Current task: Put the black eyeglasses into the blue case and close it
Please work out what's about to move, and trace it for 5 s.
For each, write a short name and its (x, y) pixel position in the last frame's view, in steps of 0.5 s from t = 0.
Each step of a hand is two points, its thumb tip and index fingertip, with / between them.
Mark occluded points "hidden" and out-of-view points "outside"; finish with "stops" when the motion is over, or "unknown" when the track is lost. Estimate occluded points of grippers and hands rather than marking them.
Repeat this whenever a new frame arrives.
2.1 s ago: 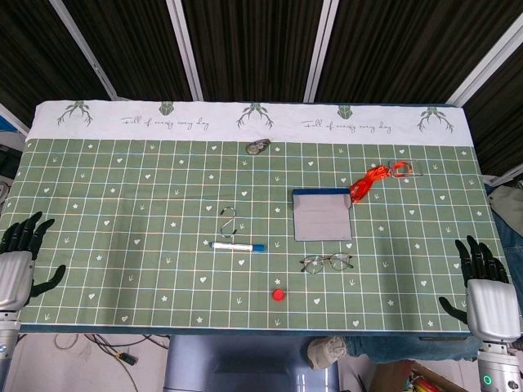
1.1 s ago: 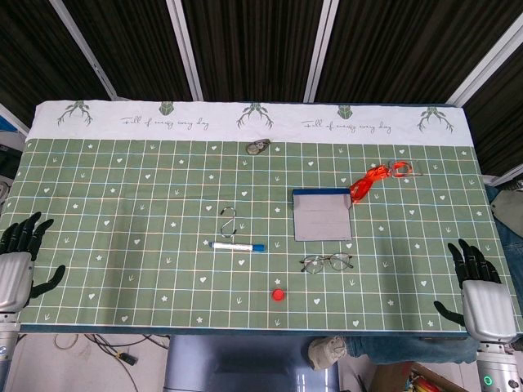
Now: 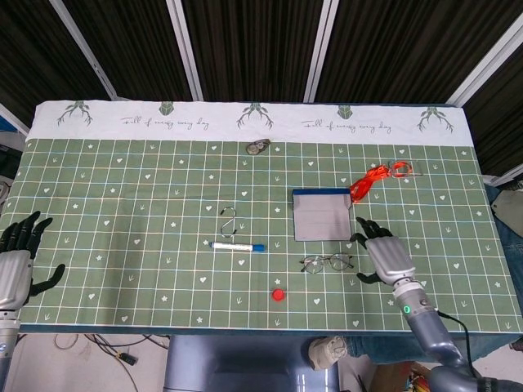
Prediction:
black eyeglasses: (326, 262) (326, 262) (326, 262) (326, 261) (324, 256) (322, 240) (325, 222) (324, 212) (318, 207) stops
left robot hand: (63, 265)/(51, 218) (62, 265)/(51, 217) (62, 264)/(50, 217) (61, 263)/(49, 216) (60, 263)/(47, 216) (59, 263)/(46, 215) (58, 262)/(44, 215) stops
right robot hand: (358, 274)/(351, 240) (334, 266)/(330, 246) (329, 264)/(327, 252) (326, 261)/(326, 255) (325, 256)/(324, 251) (324, 243)/(323, 237) (327, 223)/(326, 218) (326, 212)/(325, 207) (320, 207)/(319, 203) (320, 209)/(317, 196) (326, 221)/(320, 189)

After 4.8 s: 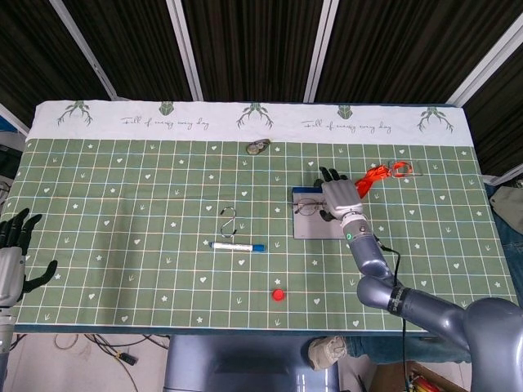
right robot hand: (321, 212)/(315, 186) (333, 236)/(328, 194) (331, 237)/(323, 202) (330, 236)/(320, 207) (330, 233)/(321, 205) (331, 230)/(322, 202) (331, 224)/(323, 196) (331, 222)/(323, 193) (327, 234)/(322, 197) (330, 245)/(323, 212) (325, 245)/(319, 214)

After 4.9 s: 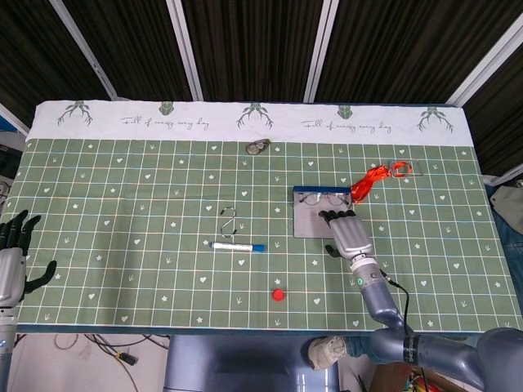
black eyeglasses: (324, 198) (324, 198) (324, 197) (324, 196) (324, 194) (324, 194) (324, 194) (323, 195) (322, 197) (316, 207) (315, 212)
blue glasses case: (322, 212) (322, 212) (322, 211) (322, 210) (322, 205) (322, 199) (322, 198) (322, 199) (320, 200) (314, 208) (313, 212)
right robot hand: (326, 246)/(320, 214) (323, 243)/(317, 212) (322, 240)/(317, 213) (322, 236)/(316, 213) (322, 228)/(316, 210) (323, 216)/(318, 200) (321, 215)/(319, 207) (320, 216)/(319, 210) (318, 217)/(318, 212) (315, 222)/(314, 217) (316, 224)/(315, 219)

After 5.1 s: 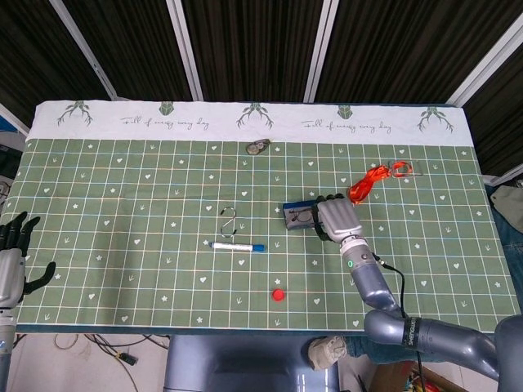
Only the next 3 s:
right robot hand: (316, 225)/(315, 220) (315, 218)/(315, 214) (312, 211)/(311, 207) (310, 208)/(307, 200) (308, 208)/(300, 186) (318, 216)/(310, 176) (324, 220)/(316, 171)

